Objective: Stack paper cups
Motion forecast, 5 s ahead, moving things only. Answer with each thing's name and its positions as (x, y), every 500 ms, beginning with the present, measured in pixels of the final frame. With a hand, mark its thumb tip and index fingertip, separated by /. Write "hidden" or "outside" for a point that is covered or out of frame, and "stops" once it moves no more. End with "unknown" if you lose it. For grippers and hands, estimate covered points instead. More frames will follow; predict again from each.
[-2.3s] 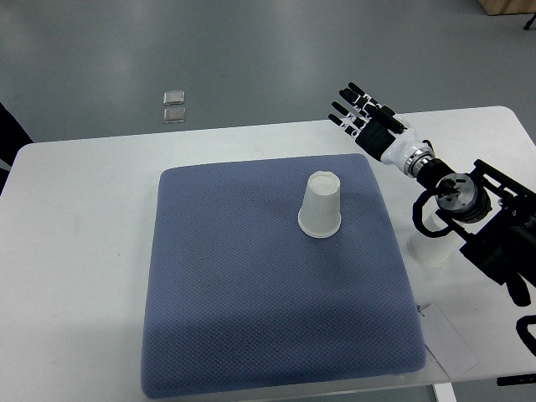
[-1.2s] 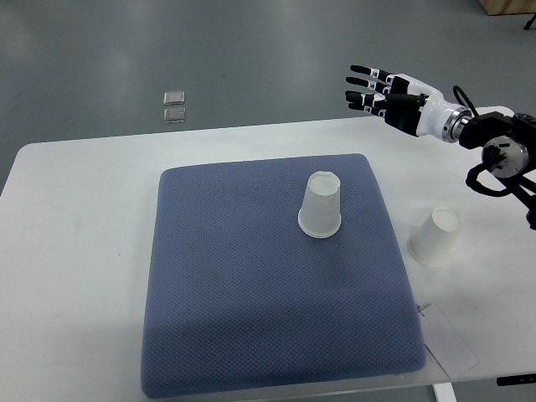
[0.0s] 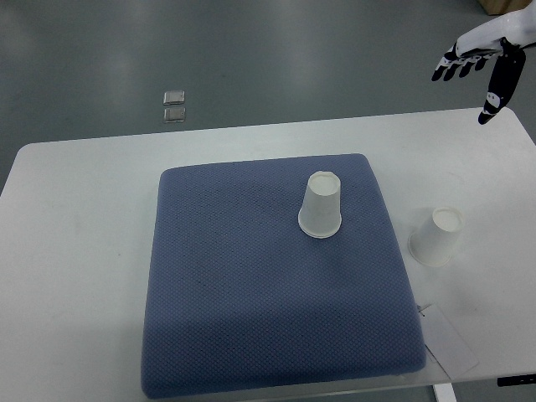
white paper cup: (435, 237) (435, 237) (435, 237) (435, 237) (435, 237) (435, 237) (435, 237) (435, 237) (435, 237) (435, 236) (441, 213)
five-fingered robot hand: (481, 122)/(433, 80) (502, 138)/(452, 91) (501, 179)/(451, 138) (499, 226)/(450, 189) (478, 232)/(437, 192) (465, 238)/(429, 197) (463, 242)/(429, 202) (462, 243)/(430, 206) (458, 241)/(430, 209) (454, 239)/(429, 213) (461, 216)/(434, 192)

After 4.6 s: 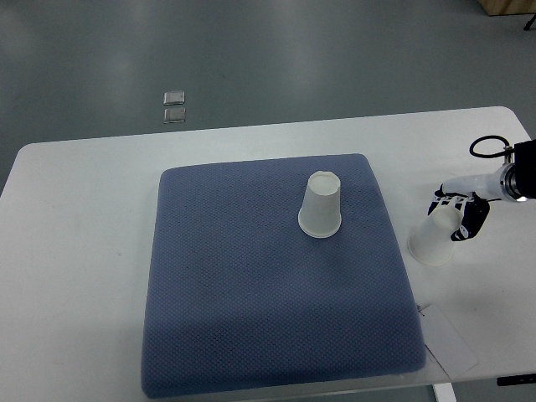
white paper cup: (435, 236) (444, 196) (457, 115) (455, 72) (395, 99) (334, 126) (313, 147) (319, 161) (317, 160) (320, 160) (322, 184)
five-fingered robot hand: (453, 239)/(429, 214) (464, 198)/(435, 175) (482, 115)/(445, 93) (482, 72)/(444, 46) (418, 97)/(379, 75) (354, 122)/(314, 103) (331, 142)/(291, 125) (336, 156)/(300, 140) (334, 156)/(299, 139) (339, 157)/(304, 138) (342, 159)/(308, 140)

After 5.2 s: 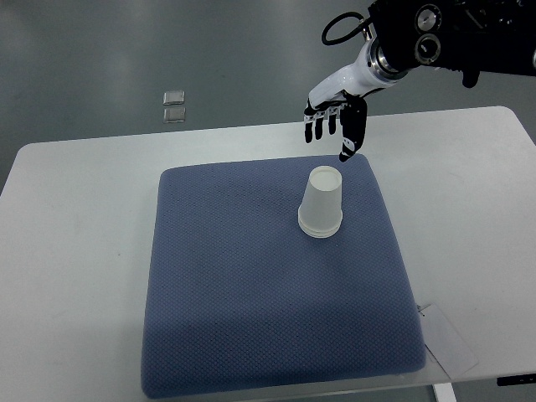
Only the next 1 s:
five-fingered robot hand: (342, 160)/(308, 142) (344, 155)/(309, 128) (333, 141)/(310, 107)

